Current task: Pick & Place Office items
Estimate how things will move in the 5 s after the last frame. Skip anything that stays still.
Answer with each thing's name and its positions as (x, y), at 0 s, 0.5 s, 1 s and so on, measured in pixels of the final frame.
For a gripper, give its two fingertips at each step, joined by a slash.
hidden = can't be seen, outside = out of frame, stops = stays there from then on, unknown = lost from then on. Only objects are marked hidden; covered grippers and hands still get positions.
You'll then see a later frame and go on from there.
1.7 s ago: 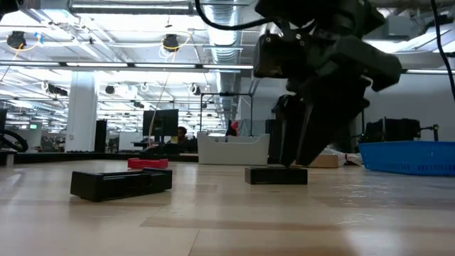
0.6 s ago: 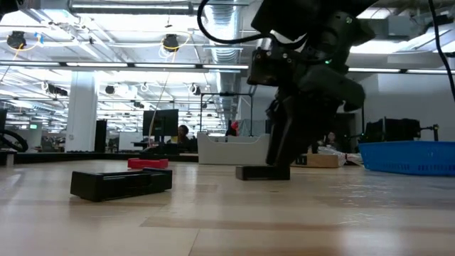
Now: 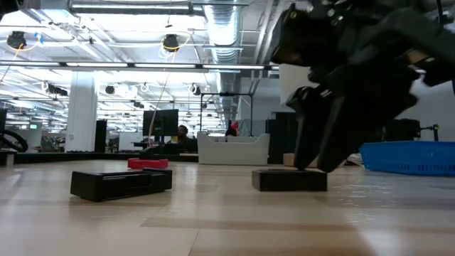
small black stapler: (289, 180) (292, 181) (292, 181) (290, 166) (287, 146) (312, 119) (380, 122) (402, 136) hidden hidden hidden
robot's right gripper: (324, 168)/(302, 168) (297, 148)/(284, 147) (300, 168)/(288, 165) (303, 195)/(290, 186) (312, 186)/(303, 182) (315, 116)/(319, 112) (391, 111)/(400, 106) (418, 124)/(431, 120) (406, 127)/(423, 122) (292, 6)/(296, 28) outside

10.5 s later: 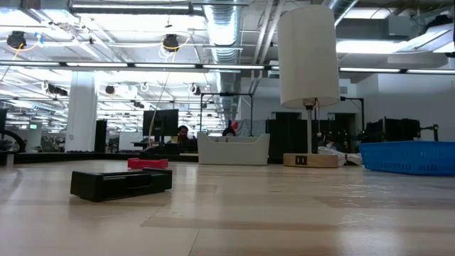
blue staple box: hidden hidden (304, 42) (345, 67) (378, 93) (388, 108) (398, 123) hidden hidden hidden hidden
robot's left gripper: outside outside outside outside outside outside outside outside outside (11, 3)/outside (141, 97)/(131, 81)
robot's right gripper: outside outside (273, 19)/(274, 20) (343, 45)/(345, 45) (404, 88)/(408, 87) (417, 106)/(422, 107) (408, 112)/(417, 112) (399, 111)/(407, 111) (397, 111)/(411, 112) (343, 64)/(358, 78) (312, 21)/(322, 40)

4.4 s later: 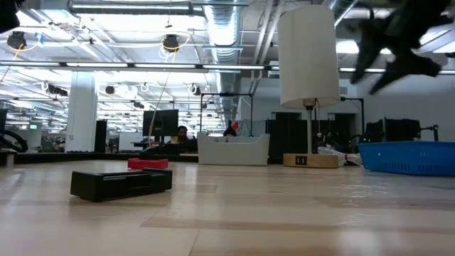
red stapler: (148, 164) (148, 164) (148, 164) (148, 164) (148, 164) (149, 164) (171, 81) hidden hidden hidden hidden
robot's left gripper: outside (130, 87)/(118, 66) (145, 117)/(131, 110) (164, 147)/(151, 151) (155, 165)/(142, 169) (153, 168)/(148, 169) (180, 94)/(175, 78) outside outside outside outside
robot's right gripper: (357, 83)/(374, 91) (316, 22)/(326, 41) (300, 8)/(309, 29) outside/(304, 19) outside/(303, 15) outside/(302, 12) outside outside outside outside outside

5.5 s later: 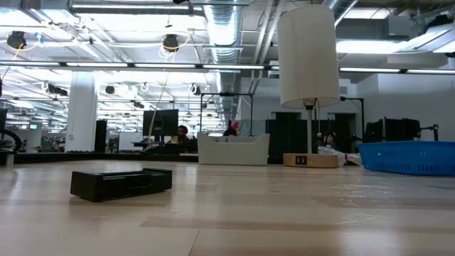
red stapler: hidden hidden hidden hidden (288, 21) (340, 71) (391, 121) (397, 137) (393, 142) hidden hidden
robot's left gripper: outside outside outside outside outside outside outside outside outside (52, 12)/outside outside
robot's right gripper: outside outside outside outside (316, 1)/(316, 5) (367, 53)/(371, 53) (405, 108)/(412, 108) (399, 121)/(406, 120) (388, 121)/(409, 117) (329, 79)/(351, 92) (329, 38)/(347, 60)

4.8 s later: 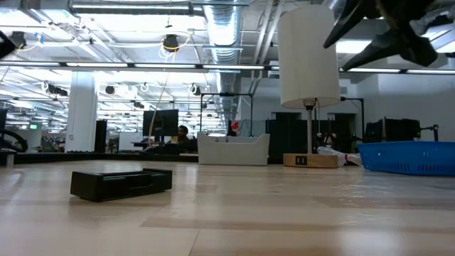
black stapler: (122, 184) (122, 184) (122, 184) (130, 182) (142, 178) (146, 176) (146, 176) (146, 176) (158, 156) (170, 136) hidden
robot's left gripper: outside (95, 133)/(70, 115) (106, 134)/(97, 107) (111, 183)/(93, 162) (115, 172)/(113, 169) (120, 128)/(100, 125) (141, 149)/(108, 141) (146, 174)/(113, 175) (145, 183)/(129, 184) (183, 89)/(171, 59) outside
robot's right gripper: (325, 45)/(343, 65) (331, 36)/(348, 58) (339, 35)/(356, 57) (339, 35)/(355, 57) (339, 32)/(356, 55) (339, 27)/(355, 52) (334, 20)/(350, 46) (333, 17)/(348, 43) (331, 15)/(347, 41) outside outside

